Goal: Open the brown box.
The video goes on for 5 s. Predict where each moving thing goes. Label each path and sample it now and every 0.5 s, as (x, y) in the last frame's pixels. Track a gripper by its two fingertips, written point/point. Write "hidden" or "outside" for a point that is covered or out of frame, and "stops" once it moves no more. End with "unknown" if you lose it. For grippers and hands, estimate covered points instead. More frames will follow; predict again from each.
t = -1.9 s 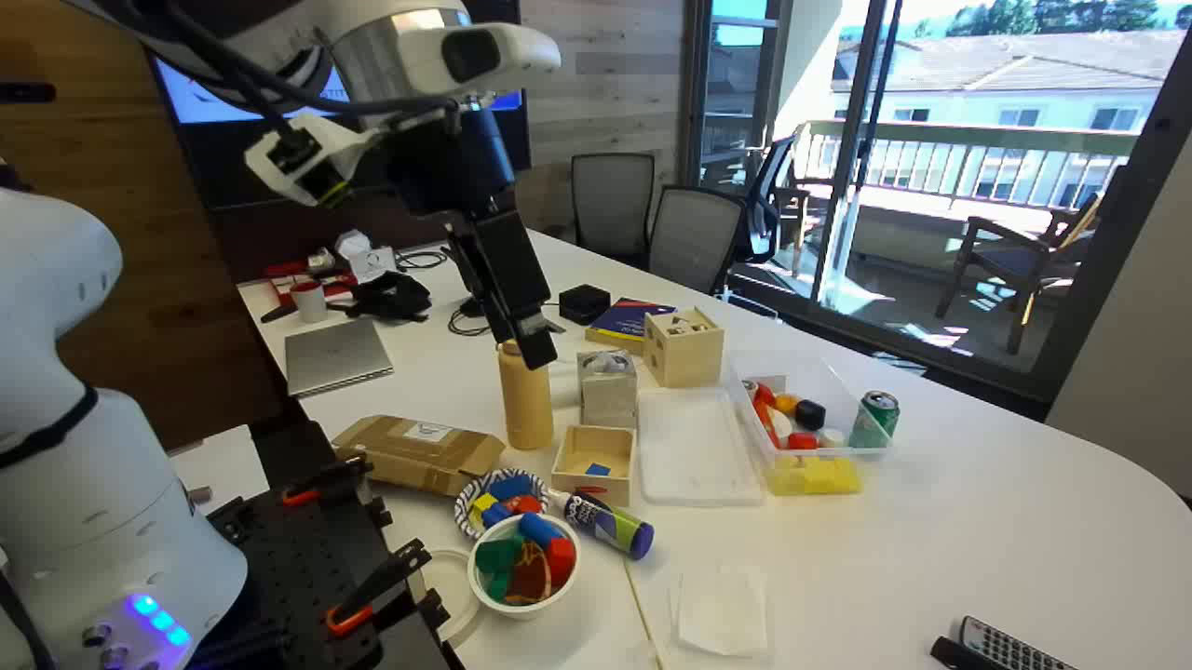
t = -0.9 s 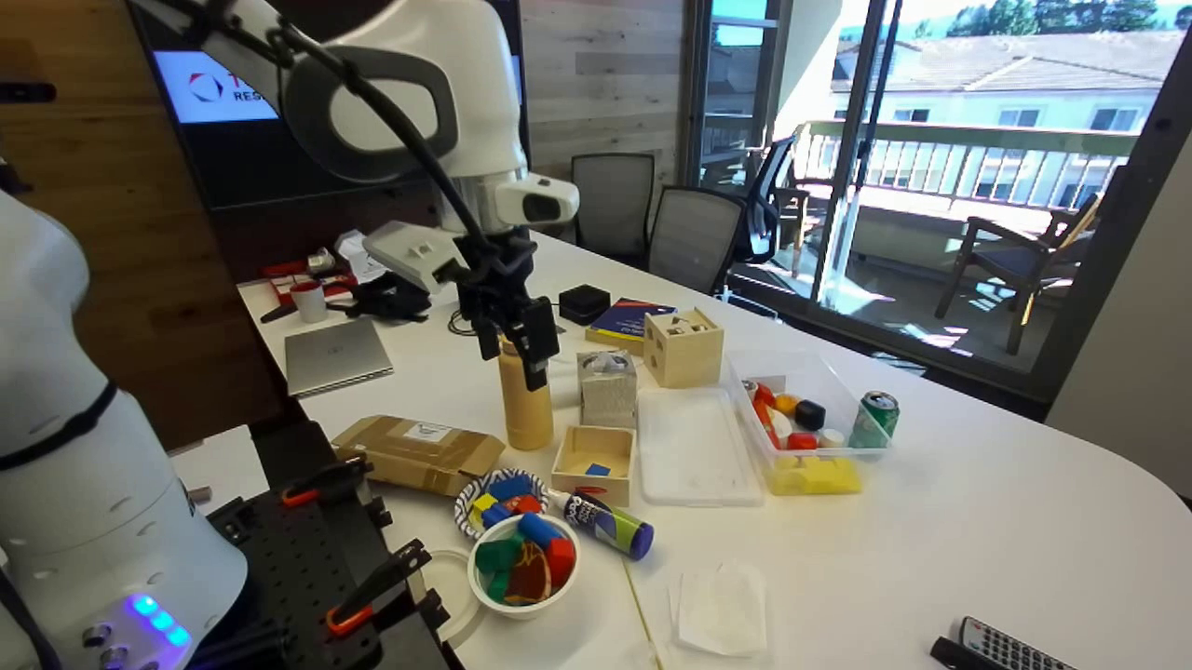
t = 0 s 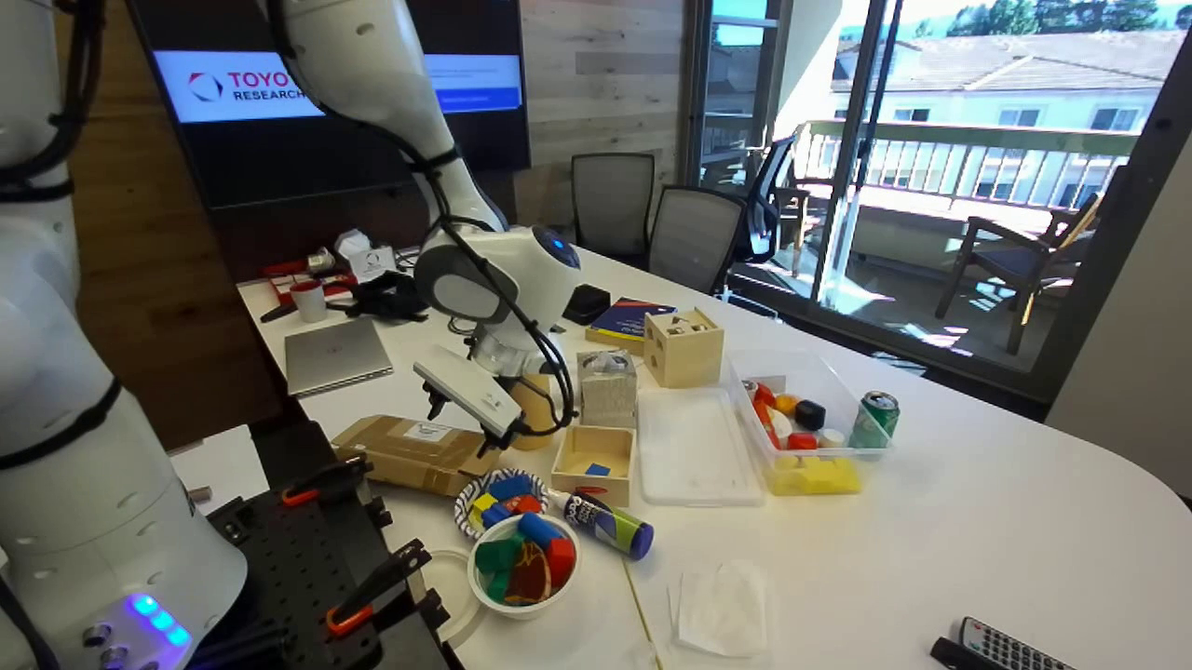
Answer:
brown cardboard box: (417, 456) (417, 456) (417, 456) (415, 456) (414, 456) (407, 455) (401, 452) (399, 445) (399, 435) (396, 427) (392, 421)
gripper: (482, 452)/(436, 419) (470, 480)/(431, 443) (468, 484)/(432, 446) (468, 485)/(435, 448) (457, 481)/(425, 443) (444, 480)/(413, 439) (442, 471)/(413, 431) (437, 451)/(409, 412) (442, 425)/(418, 386) (457, 393)/(431, 357) (461, 377)/(434, 341)

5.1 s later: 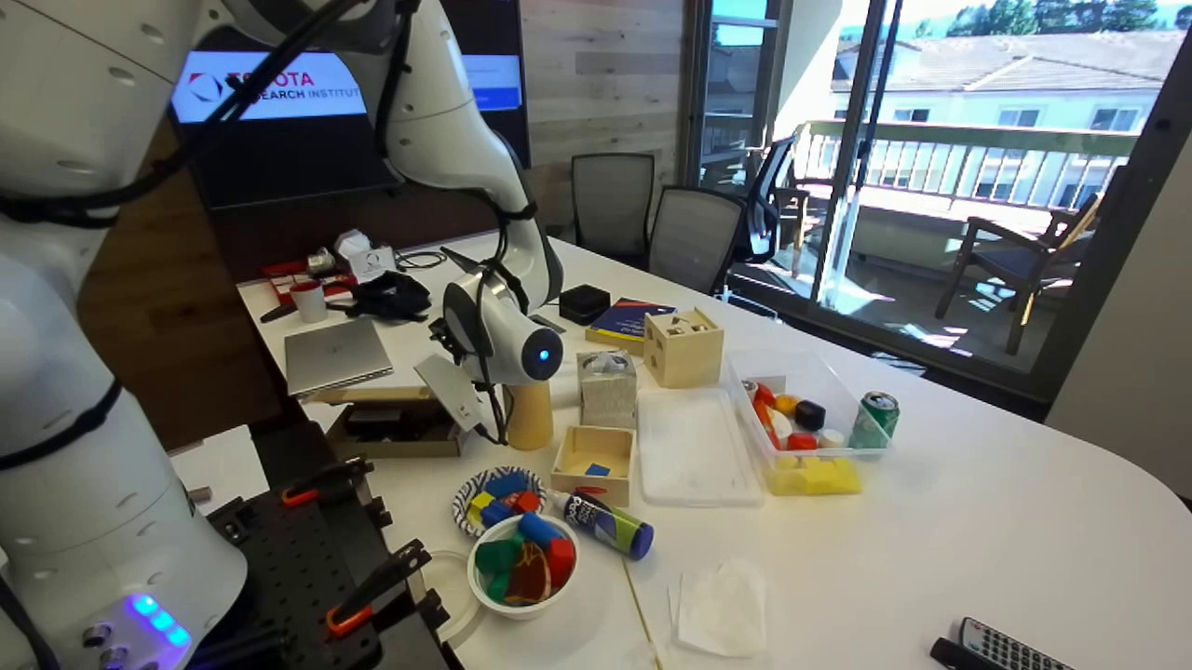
gripper: (463, 375)/(435, 340) (470, 375)/(439, 343) (470, 421)/(439, 387) (431, 450)/(406, 409) (443, 454)/(423, 412) (442, 461)/(424, 419) (430, 450)/(414, 408) (427, 441)/(408, 401) (422, 422)/(398, 384) (421, 397)/(395, 363) (422, 378)/(393, 345)

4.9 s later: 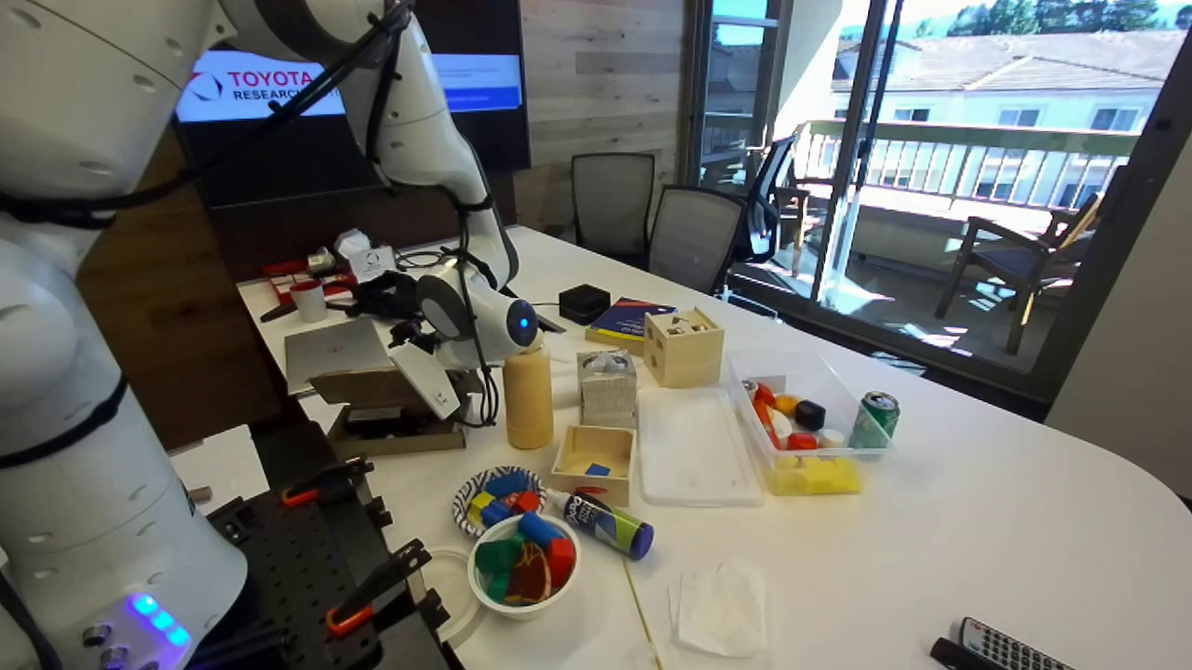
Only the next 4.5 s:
brown cardboard box: (393, 413) (395, 405) (397, 400) (399, 403) (402, 405) (412, 418) stops
gripper: (423, 382)/(394, 349) (430, 367)/(397, 338) (438, 353)/(401, 331) (432, 355)/(394, 337) (429, 360)/(392, 345) (433, 377)/(395, 366) (450, 397)/(413, 386) (454, 400)/(417, 390) (450, 406)/(412, 397) (442, 397)/(401, 387)

